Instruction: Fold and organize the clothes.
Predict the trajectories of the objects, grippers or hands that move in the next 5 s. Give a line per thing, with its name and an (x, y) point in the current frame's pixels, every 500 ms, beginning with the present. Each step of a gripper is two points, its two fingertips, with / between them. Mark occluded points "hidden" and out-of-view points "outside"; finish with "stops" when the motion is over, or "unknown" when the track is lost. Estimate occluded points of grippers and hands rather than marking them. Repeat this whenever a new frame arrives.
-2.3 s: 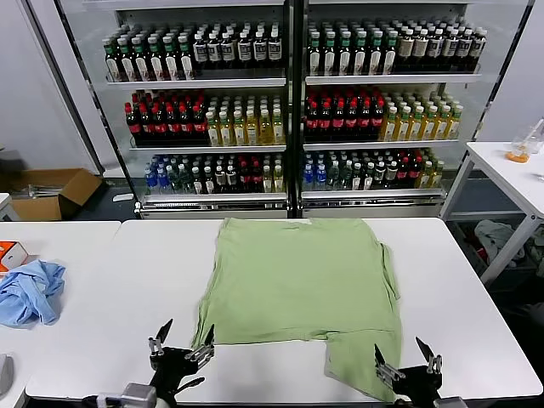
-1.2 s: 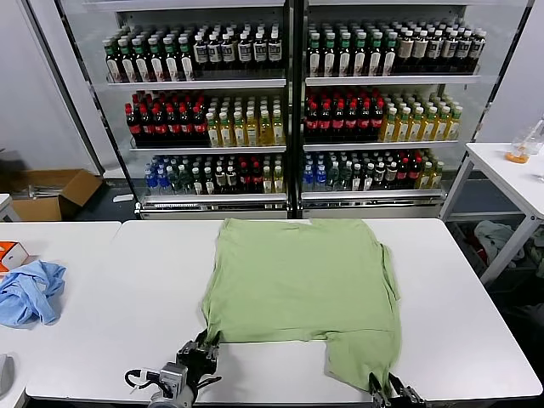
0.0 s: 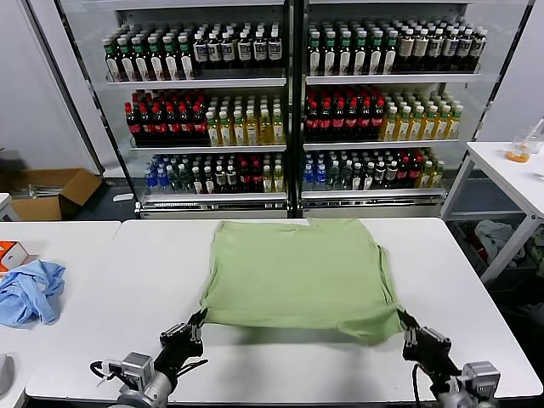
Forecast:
green polo shirt: (303, 279) (303, 267) (302, 264) (301, 264) (301, 263) (301, 263) (304, 273) (307, 299) (306, 312) (305, 318) (305, 318)
robot's left gripper: (203, 310)/(204, 310) (213, 290)/(215, 290) (221, 277)/(223, 277) (207, 273)/(224, 276) (203, 282)/(229, 286) (213, 287)/(222, 288) (216, 296)/(218, 296) (214, 328)/(216, 328) (199, 353)/(207, 354) (164, 311)/(192, 313) (173, 273)/(204, 274)
robot's right gripper: (406, 304)/(403, 304) (401, 268)/(399, 269) (386, 259)/(381, 260) (398, 271)/(375, 275) (399, 296)/(374, 297) (389, 300)/(383, 300) (394, 312)/(391, 313) (407, 340)/(405, 341) (413, 341)/(401, 344) (419, 282)/(386, 287) (388, 244)/(358, 247)

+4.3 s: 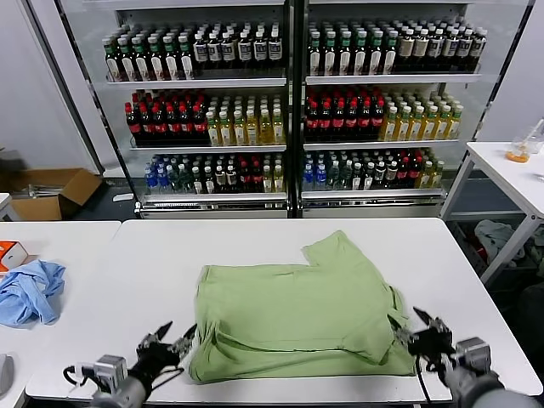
green polo shirt: (305, 318) (305, 318) (305, 318) (305, 318) (303, 317) (303, 316) (303, 316) (303, 319) (303, 331) (303, 337) (304, 337)
robot's left gripper: (176, 329)/(196, 331) (164, 286)/(197, 287) (188, 267)/(217, 269) (195, 267)/(223, 269) (207, 271)/(220, 272) (212, 271)/(214, 271) (209, 261)/(211, 261) (201, 268)/(202, 268) (202, 298)/(204, 298) (202, 310)/(212, 311) (188, 316)/(218, 318)
robot's right gripper: (419, 305)/(393, 311) (403, 255)/(371, 259) (370, 235)/(343, 238) (357, 239)/(331, 241) (352, 246)/(335, 247) (341, 248)/(338, 248) (350, 238)/(349, 239) (372, 250)/(370, 250) (392, 278)/(389, 278) (396, 295)/(386, 296) (408, 302)/(379, 304)

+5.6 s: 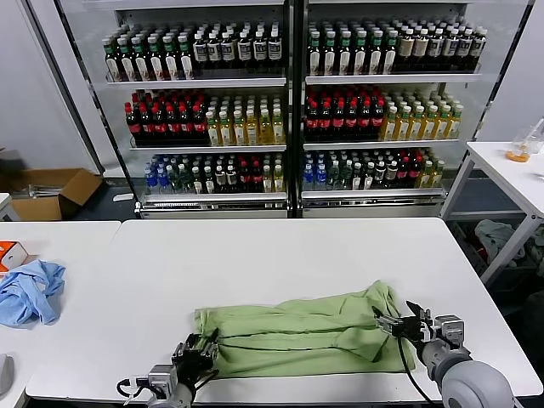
green polo shirt: (305, 337) (291, 334) (271, 332) (251, 329) (236, 328) (240, 329) (245, 330) (246, 331) (246, 331) (250, 331) (252, 331)
robot's left gripper: (195, 331)/(217, 330) (194, 322)/(197, 322) (136, 304)/(138, 304) (120, 283)/(122, 283) (202, 288)/(203, 287) (256, 296)/(258, 294) (255, 297)/(270, 291) (190, 308)/(219, 301) (183, 316)/(213, 311) (200, 317)/(216, 312) (209, 314)/(213, 312)
robot's right gripper: (410, 304)/(377, 307) (412, 302)/(379, 305) (413, 299)/(379, 301) (413, 299)/(379, 302) (412, 299)/(378, 303) (412, 298)/(379, 302) (411, 297)/(378, 301) (412, 296)/(379, 300) (414, 295)/(380, 299) stops

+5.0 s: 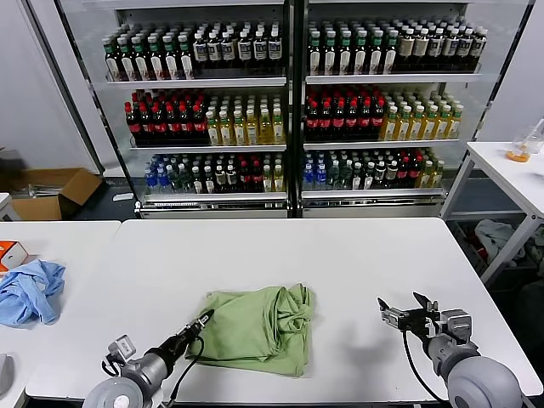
green polo shirt: (252, 331) (250, 331) (250, 331) (250, 331) (251, 331) (256, 331) (259, 331) (235, 326) (230, 318) (230, 309) (230, 301)
robot's left gripper: (209, 314)/(213, 312) (188, 303)/(190, 301) (125, 291)/(127, 288) (174, 314)/(191, 304) (194, 321)/(218, 312) (204, 317)/(217, 312) (213, 312)/(216, 310) (206, 307)/(207, 306) (120, 276)/(121, 275) (147, 262)/(148, 261) (247, 280)/(249, 280)

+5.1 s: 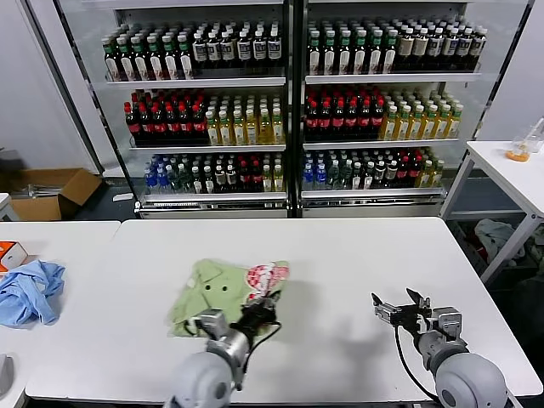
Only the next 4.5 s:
green polo shirt: (230, 299) (240, 300) (250, 300) (259, 300) (263, 298) (275, 294) (312, 281) stops
robot's left gripper: (263, 284)/(265, 284) (304, 284)/(314, 285) (268, 277)/(297, 280) (201, 283)/(234, 280) (185, 293)/(218, 288) (178, 296)/(212, 290) (177, 295)/(211, 290) (176, 296)/(211, 293) (176, 299)/(213, 297) (176, 298)/(214, 297)
robot's right gripper: (411, 292)/(377, 295) (406, 286)/(373, 289) (366, 283)/(337, 283) (323, 287)/(296, 286) (311, 290)/(299, 289) (317, 281)/(315, 280) (356, 263)/(353, 263) (387, 254)/(367, 257) (409, 267)/(373, 273) (419, 272)/(380, 277)

